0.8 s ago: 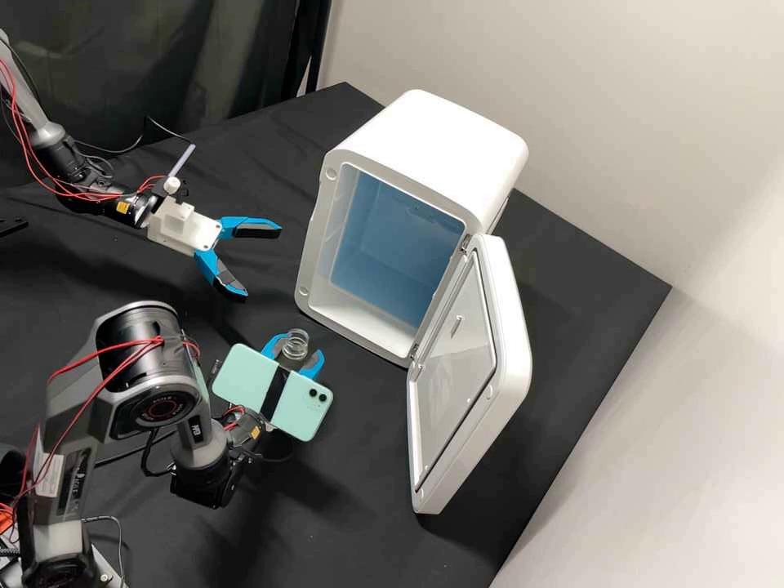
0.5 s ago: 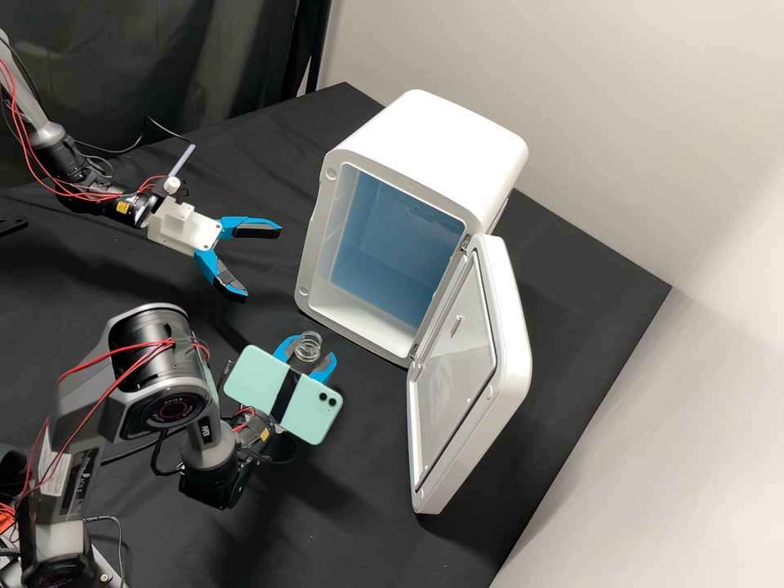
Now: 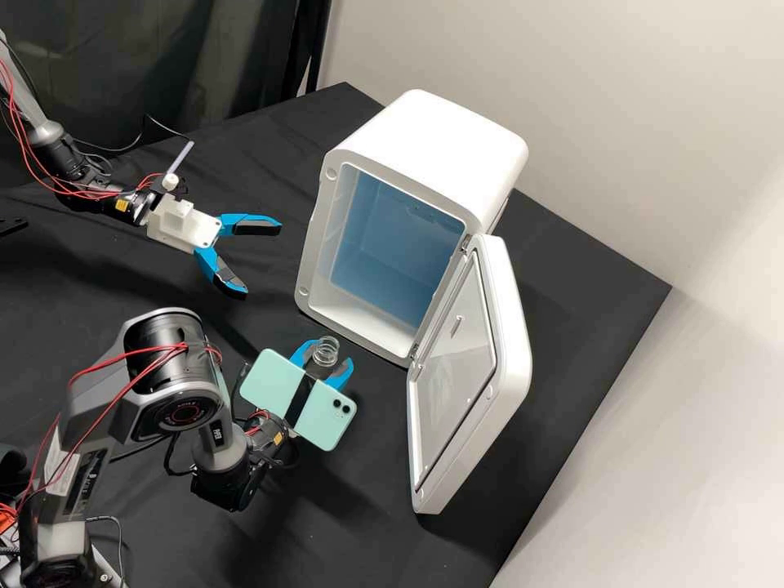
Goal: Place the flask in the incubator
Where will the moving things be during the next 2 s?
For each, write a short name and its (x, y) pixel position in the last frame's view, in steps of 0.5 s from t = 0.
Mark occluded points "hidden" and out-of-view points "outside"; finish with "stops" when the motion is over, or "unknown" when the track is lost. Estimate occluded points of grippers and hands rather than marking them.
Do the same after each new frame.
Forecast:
clear glass flask: (323, 360) (351, 366) (362, 351) (372, 335) (376, 322)
robot's right gripper: (336, 368) (372, 374) (383, 353) (387, 330) (400, 298)

